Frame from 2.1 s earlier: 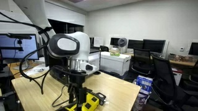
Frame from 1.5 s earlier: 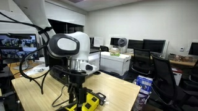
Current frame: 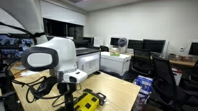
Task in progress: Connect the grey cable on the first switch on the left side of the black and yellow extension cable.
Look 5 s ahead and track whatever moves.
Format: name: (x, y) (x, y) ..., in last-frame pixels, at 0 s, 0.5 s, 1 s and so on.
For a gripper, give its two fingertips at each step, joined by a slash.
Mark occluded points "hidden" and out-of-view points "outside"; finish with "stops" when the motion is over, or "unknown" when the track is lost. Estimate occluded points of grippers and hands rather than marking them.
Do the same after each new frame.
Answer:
grey power cable with plug: (61, 103) (61, 103) (61, 103) (61, 103) (61, 103) (61, 103) (59, 103) (52, 103) (44, 103) (46, 100) (60, 97)
gripper: outside/(69, 108) outside/(69, 108) outside/(69, 110) outside/(70, 107) outside/(70, 108) outside outside outside outside outside/(56, 108) (77, 109)/(73, 106)

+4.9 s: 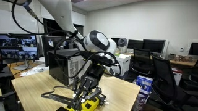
grey power cable with plug: (60, 97) (64, 96) (62, 93) (62, 93) (66, 95) (68, 94) (69, 95) (68, 95) (67, 95) stops
gripper: (76, 109)/(72, 106) (80, 109)/(76, 106) (74, 106)/(71, 103) (72, 106)/(68, 104) (77, 108)/(74, 105) (80, 106)/(76, 104) (81, 108)/(78, 106) (79, 107)/(76, 105) (78, 107)/(75, 105) (77, 110)/(74, 108) (77, 110)/(74, 108)

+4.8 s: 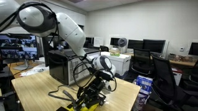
grey power cable with plug: (67, 96) (67, 96) (67, 96) (68, 95) (67, 96) (68, 95) (70, 94) (71, 94) (72, 95) stops
gripper: (77, 110)/(74, 108) (77, 109)/(75, 107) (77, 109)/(74, 107) (78, 108)/(75, 106) (78, 109)/(75, 107) (78, 109)/(75, 107) (79, 108)/(77, 106) (80, 108)/(77, 106) (80, 108)/(78, 106) (81, 108)/(78, 106) (82, 110)/(79, 108)

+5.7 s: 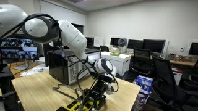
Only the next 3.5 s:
gripper: outside/(80, 110) outside/(82, 106) (103, 96)/(90, 92) (102, 83)/(90, 79) (95, 75)/(85, 73) (75, 79)/(66, 76) (56, 73)/(48, 70) (56, 67)/(49, 64)

